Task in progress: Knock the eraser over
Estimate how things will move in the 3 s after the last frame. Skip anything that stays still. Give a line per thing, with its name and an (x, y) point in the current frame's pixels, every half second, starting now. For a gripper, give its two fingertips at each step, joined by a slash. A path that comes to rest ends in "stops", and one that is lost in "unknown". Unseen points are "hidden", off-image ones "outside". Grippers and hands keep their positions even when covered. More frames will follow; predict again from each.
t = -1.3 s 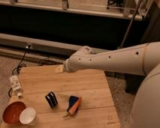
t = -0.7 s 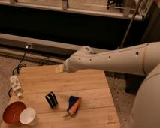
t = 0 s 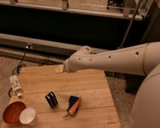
black striped eraser: (52, 100) (52, 100) (52, 100) (52, 100) (52, 100) (49, 100) (46, 100)
robot's right gripper: (56, 71)/(73, 68) (56, 71)/(73, 68) (55, 76)/(70, 71) (63, 85)/(68, 82) (62, 90)/(63, 89) (55, 98)/(55, 97) (44, 95)/(45, 94)

